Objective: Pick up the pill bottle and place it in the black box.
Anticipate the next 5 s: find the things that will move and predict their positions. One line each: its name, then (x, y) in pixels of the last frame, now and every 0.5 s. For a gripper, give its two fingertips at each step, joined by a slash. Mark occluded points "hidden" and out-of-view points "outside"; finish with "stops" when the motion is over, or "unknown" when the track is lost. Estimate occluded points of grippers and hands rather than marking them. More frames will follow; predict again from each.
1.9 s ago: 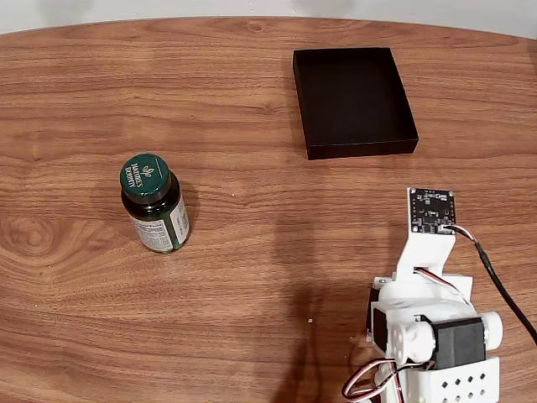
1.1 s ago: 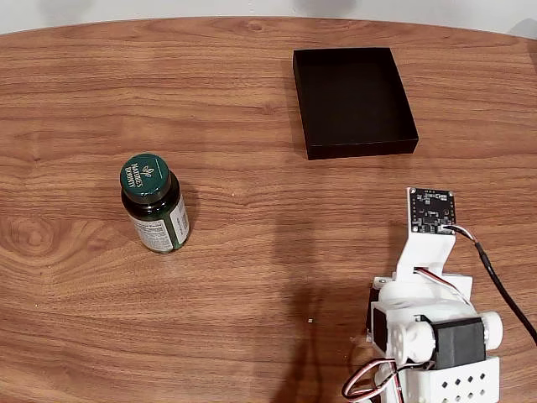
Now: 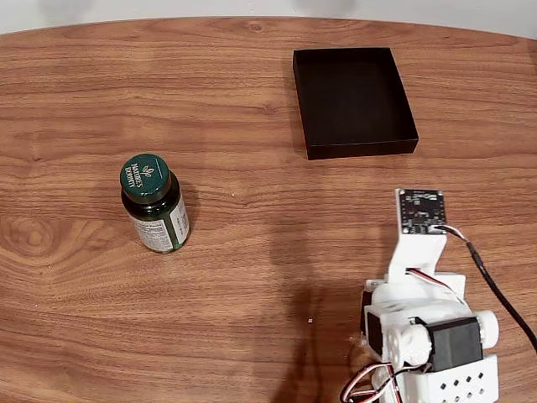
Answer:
green pill bottle: (155, 203) (155, 203) (155, 203) (155, 203) (155, 203) (155, 203) (155, 203) (154, 201) (152, 196) (149, 186) (147, 183)
gripper: (388, 199)/(388, 199) (387, 199)/(386, 211) (355, 154)/(349, 184) (296, 136)/(291, 167) (248, 125)/(241, 154) (241, 124)/(233, 156) (198, 109)/(192, 140) (173, 104)/(167, 133) (159, 112)/(155, 137) (153, 106)/(150, 124) (148, 107)/(148, 121)

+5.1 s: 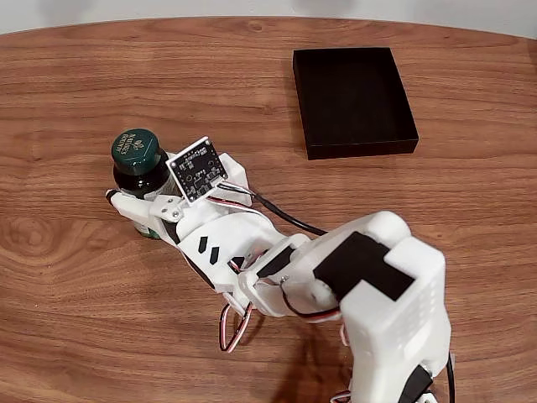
green pill bottle: (147, 183) (179, 165) (271, 104) (343, 77) (388, 63) (376, 61) (358, 68) (353, 66) (351, 61) (352, 70) (353, 83)
shallow black box: (353, 103) (353, 103) (353, 103) (353, 103) (353, 103) (353, 103) (353, 103) (353, 103) (353, 103) (354, 114) (355, 128)
gripper: (149, 108)/(148, 123) (187, 79)/(183, 97) (318, 13)/(310, 29) (404, 1)/(397, 12) (440, 5)/(433, 14) (427, 11)/(415, 17) (405, 21)/(393, 27) (398, 24)/(386, 31) (394, 20)/(382, 28) (388, 32)/(374, 47) (387, 53)/(371, 74)

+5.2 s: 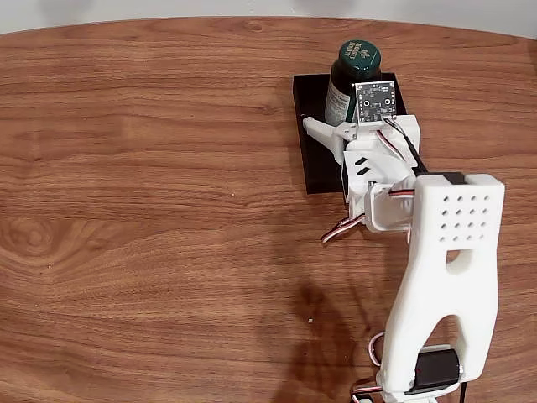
gripper: (388, 57)/(373, 79) (395, 38)/(378, 59) (404, 28)/(387, 48) (413, 29)/(395, 51) (416, 42)/(397, 64) (423, 44)/(407, 70) (414, 77)/(406, 105) (391, 118)/(398, 147) (395, 141)/(410, 165) (390, 154)/(403, 167) (389, 162)/(389, 162)

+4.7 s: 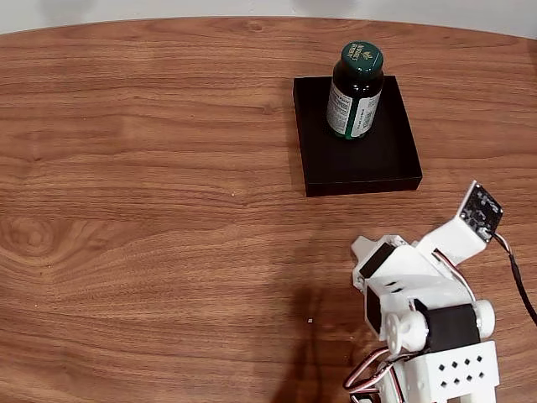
gripper: (388, 157)/(398, 166) (389, 169)/(389, 169) (390, 178)/(390, 178) (365, 198)/(365, 198) (322, 214)/(322, 214) (383, 199)/(383, 199) (400, 198)/(400, 198) stops

